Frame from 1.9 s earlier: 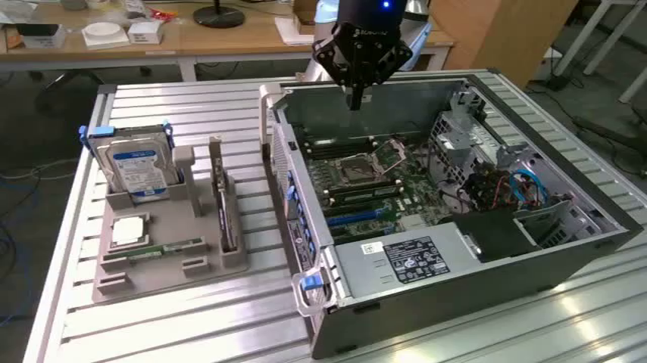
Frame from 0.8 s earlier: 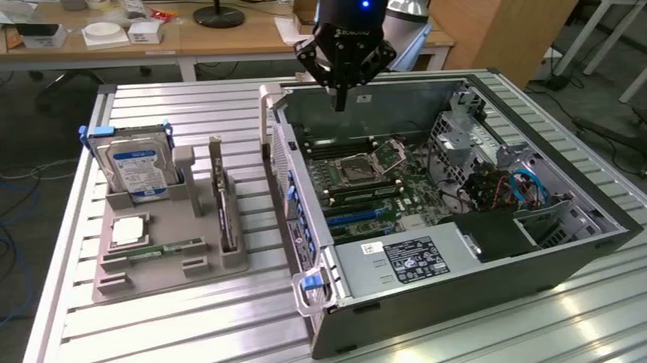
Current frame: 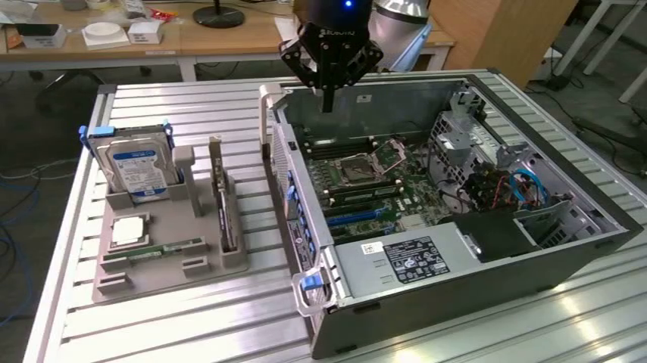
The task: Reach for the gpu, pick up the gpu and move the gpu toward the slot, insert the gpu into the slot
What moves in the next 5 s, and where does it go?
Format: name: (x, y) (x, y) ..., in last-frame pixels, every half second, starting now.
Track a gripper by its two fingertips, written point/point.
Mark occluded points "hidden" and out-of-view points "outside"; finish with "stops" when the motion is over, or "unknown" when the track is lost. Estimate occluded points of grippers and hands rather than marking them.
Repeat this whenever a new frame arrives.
gripper: (325, 109)/(325, 109) (319, 109)/(319, 109) (311, 110)/(311, 110) (302, 111)/(302, 111) (292, 112)/(292, 112) (281, 113)/(280, 113) (269, 114)/(269, 114) (257, 116)/(257, 116) (246, 117)/(246, 117) (234, 118)/(234, 118) (222, 119)/(222, 119)

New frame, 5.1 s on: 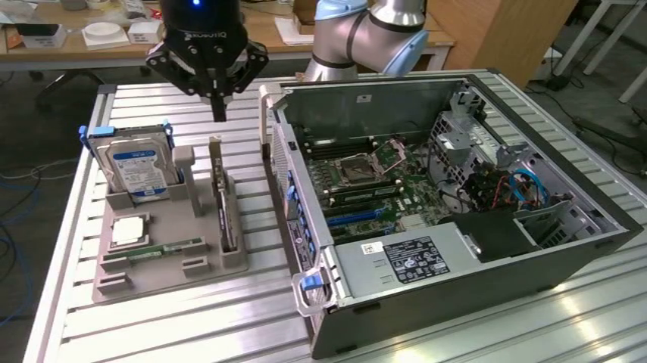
gripper: (220, 119)/(220, 119) (210, 120)/(210, 121) (209, 121)/(209, 121) (209, 121)/(209, 121) (210, 121)/(209, 121) (218, 120)/(201, 121) (224, 119)/(194, 121) (226, 119)/(191, 123) (226, 124)/(191, 129) (227, 133)/(193, 138) (228, 138)/(194, 143)

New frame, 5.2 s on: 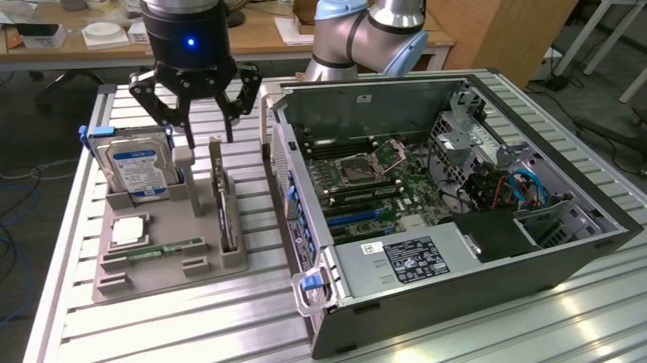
gripper: (228, 140)/(194, 146) (229, 146)/(196, 151) (230, 151)/(197, 156) (233, 155)/(195, 161) (233, 161)/(196, 168) (235, 169)/(198, 176) (235, 174)/(199, 181) (236, 178)/(200, 185) (236, 182)/(201, 189) (237, 186)/(202, 193) (237, 190)/(203, 197)

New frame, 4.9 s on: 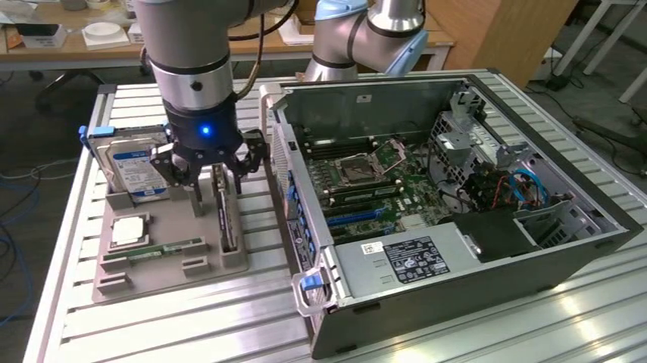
gripper: (237, 189)/(203, 196) (238, 193)/(204, 200) (239, 197)/(205, 203) (239, 200)/(206, 206) (239, 198)/(206, 204) (239, 201)/(206, 207) (239, 205)/(207, 210) stops

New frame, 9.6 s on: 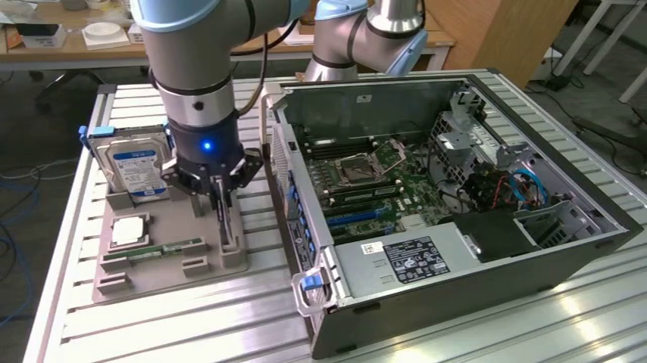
graphics card: (221, 194) (221, 193) (221, 191) (220, 190) (220, 190) (219, 186) (218, 182) (217, 178) stops
gripper: (228, 203)/(217, 205) (228, 200)/(217, 202) (228, 200)/(217, 202) (228, 200)/(217, 201) (227, 199)/(216, 201) (227, 196)/(216, 198) (226, 191)/(215, 192) (225, 187)/(214, 189) stops

